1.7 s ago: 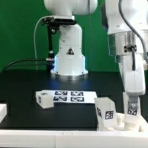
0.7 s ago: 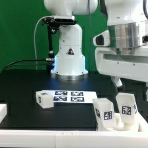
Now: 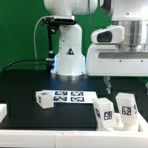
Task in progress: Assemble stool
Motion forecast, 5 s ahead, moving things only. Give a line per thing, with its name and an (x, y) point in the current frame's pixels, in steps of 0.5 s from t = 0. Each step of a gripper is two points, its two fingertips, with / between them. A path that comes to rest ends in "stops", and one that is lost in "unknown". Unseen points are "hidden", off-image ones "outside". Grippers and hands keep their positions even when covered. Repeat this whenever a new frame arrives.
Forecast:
white tagged stool leg: (128, 110) (128, 110) (128, 110) (128, 110) (129, 111) (130, 111) (132, 112) (134, 113) (136, 114) stops
white tagged stool leg: (105, 114) (105, 114) (105, 114) (104, 114) (103, 113) (102, 113) (103, 113) (105, 114) stops
gripper: (114, 93)/(142, 93) (122, 94)/(140, 90) (120, 102)/(135, 97) (122, 105)/(133, 102) (121, 103)/(135, 103) (124, 103)/(138, 105) (130, 104)/(141, 108) (134, 104)/(139, 108) (138, 105)/(138, 109) (133, 96)/(144, 104) (129, 96)/outside

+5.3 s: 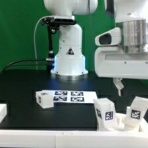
white tagged stool leg: (136, 114) (136, 114) (136, 114) (136, 114) (136, 114) (135, 114) (133, 114) (131, 114) (130, 113) (129, 113) (129, 113)
gripper: (126, 96)/outside (125, 98)/outside (131, 101)/outside (131, 108)/(142, 101) (133, 113)/(142, 108) (132, 111)/(144, 110) (127, 110)/(142, 112) (127, 108)/(138, 113) (129, 109)/(134, 114) (124, 98)/(140, 107) (118, 96)/(143, 101)

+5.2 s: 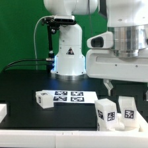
white tagged stool leg: (129, 113) (129, 113) (129, 113) (129, 113) (129, 113) (127, 113) (127, 113) (130, 112) (132, 113) (135, 115) (135, 115)
white tagged stool leg: (107, 115) (107, 115) (107, 115) (107, 115) (107, 115) (104, 114) (100, 112) (102, 110) (103, 112) (105, 114) (105, 114)
round white stool seat: (119, 126) (119, 126) (119, 126) (119, 126) (119, 126) (117, 126) (115, 125) (116, 124) (117, 125) (119, 126) (119, 126)
gripper: (115, 96)/(143, 98) (114, 97)/(140, 95) (123, 99)/(138, 93) (125, 102)/(133, 95) (130, 114)/(136, 105) (129, 113)/(137, 108) (124, 111)/(136, 109) (122, 110)/(138, 111) (126, 109)/(139, 113) (129, 109)/(136, 114) (126, 98)/outside

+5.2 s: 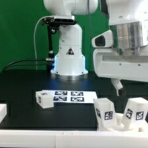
white tagged stool leg: (135, 115) (135, 115) (135, 115) (135, 115) (135, 115) (135, 115) (135, 115) (135, 116) (132, 116) (126, 116) (119, 116)
white tagged stool leg: (105, 114) (105, 114) (105, 114) (105, 114) (105, 114) (105, 114) (105, 113) (104, 110) (103, 107) (104, 106) (107, 105)
gripper: (124, 96)/outside (124, 97)/outside (126, 99)/outside (137, 103)/(144, 95) (139, 105)/(135, 96) (138, 117)/(124, 106) (132, 114)/(127, 109) (128, 112)/(132, 108) (123, 110)/(134, 109) (117, 109)/(131, 111) (114, 109)/(129, 112)

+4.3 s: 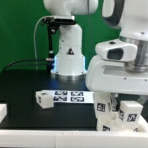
white tagged stool leg: (129, 117) (122, 116) (114, 116) (108, 116) (107, 115) stops
white tagged stool leg: (103, 107) (106, 106) (109, 104) (112, 104) (113, 104) stops
gripper: (120, 110)/(133, 110) (115, 110)/(130, 113) (111, 109)/(124, 114) (110, 108)/(118, 115) (110, 105)/(119, 115) (98, 85)/(111, 93) (97, 86)/(111, 94) (81, 78)/(98, 84) (75, 83)/(98, 86) (58, 90)/(82, 91) (47, 94)/(70, 92)

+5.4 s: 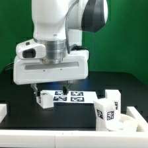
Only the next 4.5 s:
white tagged stool leg: (44, 99) (44, 99) (44, 99) (44, 99) (46, 99) (49, 96) (53, 87) (58, 78) (75, 68) (105, 64)
gripper: (40, 95)/(62, 93) (42, 95)/(64, 92) (36, 95)/(58, 93) (37, 96)/(59, 95) (37, 100)/(57, 99) (41, 100)/(52, 99) (48, 82)/(60, 81) (53, 78)/(64, 77) (72, 64)/(85, 64) (96, 62)/(110, 62)

